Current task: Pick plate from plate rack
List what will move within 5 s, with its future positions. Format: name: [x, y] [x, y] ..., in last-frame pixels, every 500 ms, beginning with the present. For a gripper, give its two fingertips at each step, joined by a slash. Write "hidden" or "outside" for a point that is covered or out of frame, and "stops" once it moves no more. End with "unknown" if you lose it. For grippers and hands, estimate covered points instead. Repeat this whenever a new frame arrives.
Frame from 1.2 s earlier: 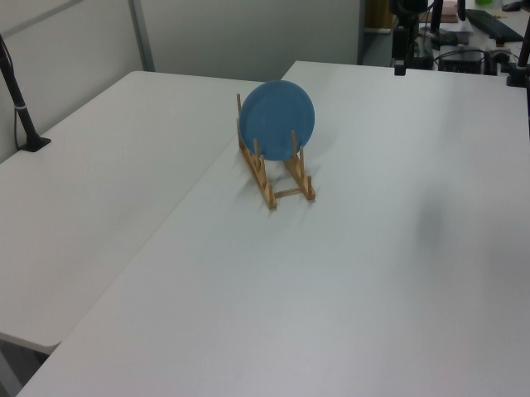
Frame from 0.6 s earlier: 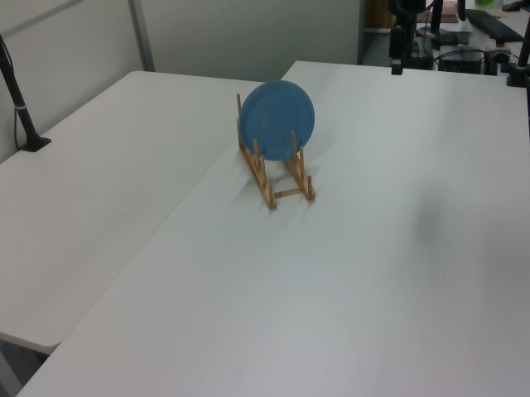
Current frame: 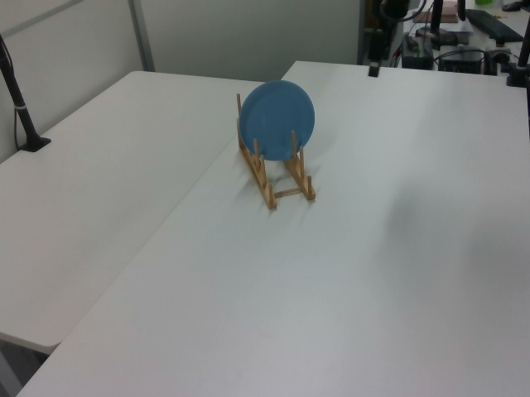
blue plate: [277, 120] [277, 120] [277, 120] [275, 119] [267, 113] [268, 90] [289, 107] [336, 160] [383, 211] [387, 227] [387, 227]
wooden plate rack: [274, 156] [274, 156] [274, 156] [270, 156] [257, 156] stops
gripper: [381, 60]/[372, 76] [328, 60]/[313, 75] [298, 65]/[283, 83] [290, 79]/[287, 87] [288, 80]/[287, 82] [288, 56]/[287, 58] [299, 74]/[298, 75] [345, 129]/[345, 130] [365, 183]/[366, 183] [366, 194]/[371, 200] [357, 143]/[361, 161]

